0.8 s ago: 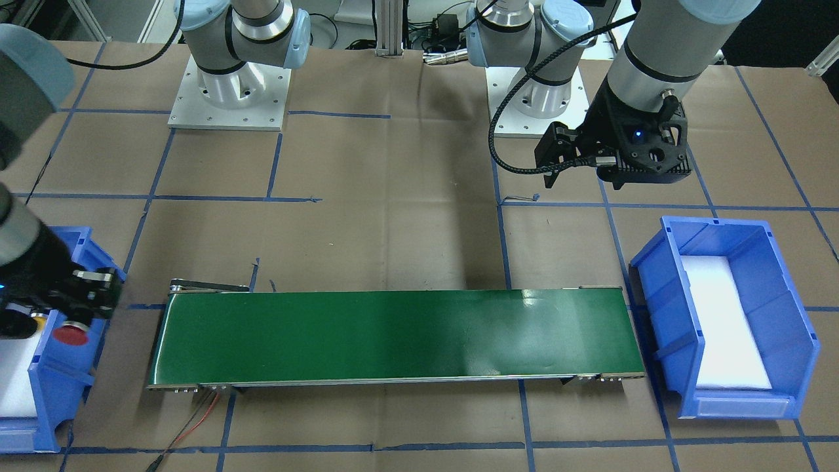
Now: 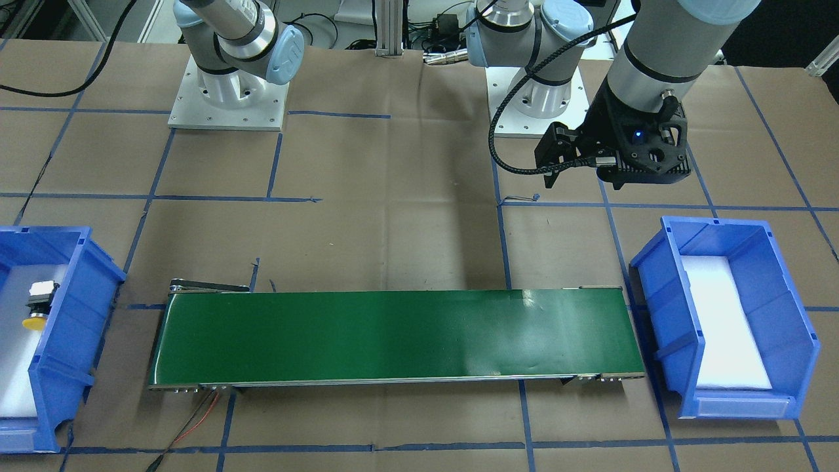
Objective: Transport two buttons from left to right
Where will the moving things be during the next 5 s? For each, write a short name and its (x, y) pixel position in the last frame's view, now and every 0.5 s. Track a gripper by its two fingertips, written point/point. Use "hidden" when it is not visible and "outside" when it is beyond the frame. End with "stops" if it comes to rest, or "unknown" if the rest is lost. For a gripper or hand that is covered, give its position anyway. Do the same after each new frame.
robot's right gripper: outside (14, 365)/outside (30, 362)/(2, 367) (34, 360)/outside outside (14, 236)/outside (163, 172)/(89, 168) (218, 152)/(153, 146) (232, 152)/(167, 148) stops

